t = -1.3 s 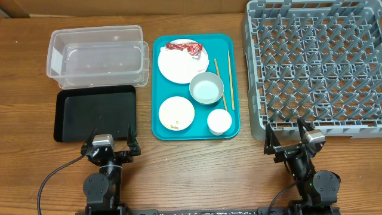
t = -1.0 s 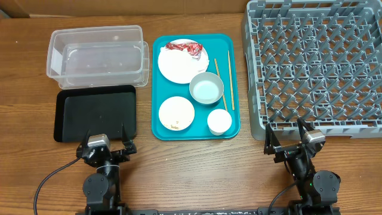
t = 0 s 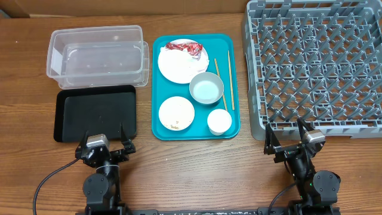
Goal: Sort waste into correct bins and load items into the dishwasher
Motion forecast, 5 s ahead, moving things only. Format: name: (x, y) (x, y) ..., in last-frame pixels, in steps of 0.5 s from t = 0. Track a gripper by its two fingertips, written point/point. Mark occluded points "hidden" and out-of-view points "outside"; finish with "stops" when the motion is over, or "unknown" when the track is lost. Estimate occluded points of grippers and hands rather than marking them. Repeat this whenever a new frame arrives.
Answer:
red wrapper: (184, 48) (184, 48) (184, 48) (184, 48) (184, 48) (184, 48) (184, 48) hidden hidden (181, 54) (157, 40)
crumpled white napkin: (183, 62) (183, 62) (183, 62) (183, 62) (183, 62) (183, 62) (183, 62) (184, 62) (184, 64) (177, 64) (153, 53)
robot's left gripper: (89, 131)/(121, 124) (88, 131)/(120, 125) (92, 128)/(126, 124) (96, 112)/(134, 119) (98, 46)/(136, 55) (144, 22)/(176, 30) (164, 34)/(189, 34) (172, 56)/(197, 53) (175, 59)/(194, 56) (179, 66)/(179, 66) (146, 39)/(146, 39)
robot's right gripper: (268, 124)/(298, 118) (268, 124)/(298, 118) (270, 123)/(300, 116) (278, 113)/(312, 107) (285, 77)/(323, 73) (272, 70)/(305, 70) (268, 77)/(299, 78) (267, 84)/(298, 86) stops

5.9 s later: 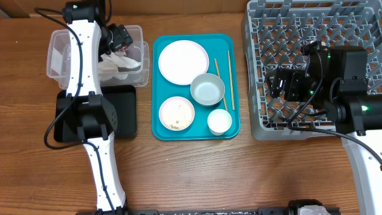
pale pink bowl: (177, 113) (177, 113) (177, 113) (177, 113) (175, 113) (173, 114) (159, 107) (132, 106) (112, 104) (101, 95) (98, 93)
white rice: (177, 115) (177, 115) (177, 115) (177, 115) (175, 115) (173, 116) (160, 109) (131, 109) (111, 113) (102, 115) (99, 117)
robot's left gripper: (105, 60)/(128, 46) (146, 50)/(170, 49) (183, 87)/(202, 91) (189, 105)/(200, 108) (187, 116)/(194, 117) (189, 118)/(189, 118) (180, 119)/(180, 119) (140, 98)/(140, 98) (120, 103)/(120, 103) (97, 90)/(97, 90) (92, 88)/(92, 88)

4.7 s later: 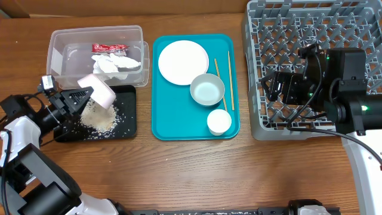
pale pink bowl: (97, 91) (98, 94) (128, 91) (150, 102) (172, 113) stops
white cup: (219, 122) (219, 122) (219, 122) (219, 122) (219, 122) (217, 123) (215, 124) (214, 118) (213, 89) (214, 79) (213, 75)
robot's left gripper: (93, 89)/(93, 88) (92, 89)/(92, 89) (131, 86)/(131, 86) (186, 116)/(186, 116) (181, 113)/(194, 117) (201, 103)/(216, 113) (207, 114)/(212, 118) (202, 117)/(202, 117) (199, 82)/(199, 82) (203, 75)/(203, 75) (198, 70)/(198, 70)
robot's right gripper: (262, 81)/(291, 83) (262, 81)/(291, 83) (262, 82)/(291, 83) (262, 82)/(291, 83) (262, 82)/(291, 83) (262, 82)/(291, 83) (262, 82)/(291, 83) (261, 82)/(290, 84) (239, 77)/(256, 75) (220, 83)/(227, 76) (214, 81)/(218, 73)

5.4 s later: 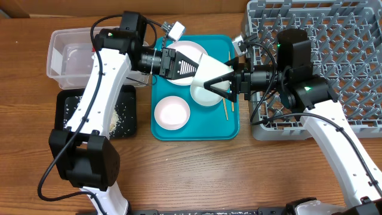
white cup: (213, 72) (213, 69) (213, 66) (213, 64) (214, 65) (215, 69) (216, 90) (227, 111) (228, 120) (224, 130) hidden
robot's left gripper: (203, 70)/(203, 70) (203, 68)/(203, 68) (204, 66)/(204, 66) (202, 66)/(202, 66) (204, 67)/(204, 67) (204, 67)/(204, 67) (205, 68)/(205, 68) (205, 69)/(205, 68) (204, 82)/(213, 84) (216, 95)/(233, 107) (217, 111)/(230, 124)
robot's right gripper: (206, 85)/(210, 73) (207, 80)/(211, 67) (212, 74)/(214, 61) (224, 67)/(228, 52) (224, 69)/(227, 55) (218, 74)/(220, 58) (219, 70)/(221, 58) (223, 69)/(224, 58) (237, 62)/(248, 60) (308, 67)/(327, 83) (310, 70)/(330, 89)

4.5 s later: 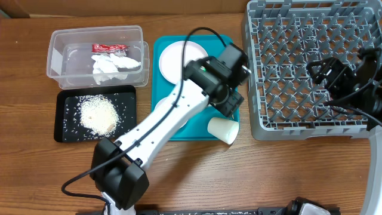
white cup: (224, 130) hidden (228, 127) (223, 128) (209, 120) (207, 117) hidden hidden hidden hidden (202, 122)
robot's left gripper: (216, 95)/(233, 107) (217, 111)/(230, 124) (225, 106)/(241, 123) (221, 111)/(233, 125) (221, 121)/(222, 121) (209, 117)/(217, 127) (198, 113)/(212, 120) (186, 122)/(200, 128) (184, 122)/(198, 126) (180, 131)/(192, 135) (175, 119)/(197, 136)
robot's right gripper: (308, 67)/(327, 83) (310, 70)/(330, 89) (310, 71)/(330, 89) (310, 71)/(330, 89) stops

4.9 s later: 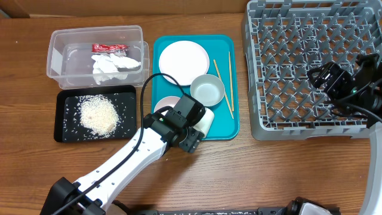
white cup: (201, 122) (204, 121) (207, 120) (209, 120) (211, 122) (207, 115) (200, 102) (196, 99) (193, 99) (192, 99) (194, 96)
robot's left gripper: (174, 125)/(195, 139) (172, 114)/(192, 134) (181, 116)/(194, 129) (190, 110)/(201, 120) (203, 115)/(204, 117) (200, 122)/(200, 122) (187, 97)/(187, 97) (189, 100)/(189, 100) (186, 98)/(186, 98) stops
robot's right gripper: (308, 73)/(329, 92) (308, 73)/(329, 92) (308, 73)/(329, 92) (308, 73)/(329, 92) (308, 73)/(329, 91) (308, 73)/(328, 91) (272, 65)/(288, 72) (221, 89)/(224, 72) (215, 102)/(213, 79) (202, 102)/(200, 84) (197, 106)/(194, 89)

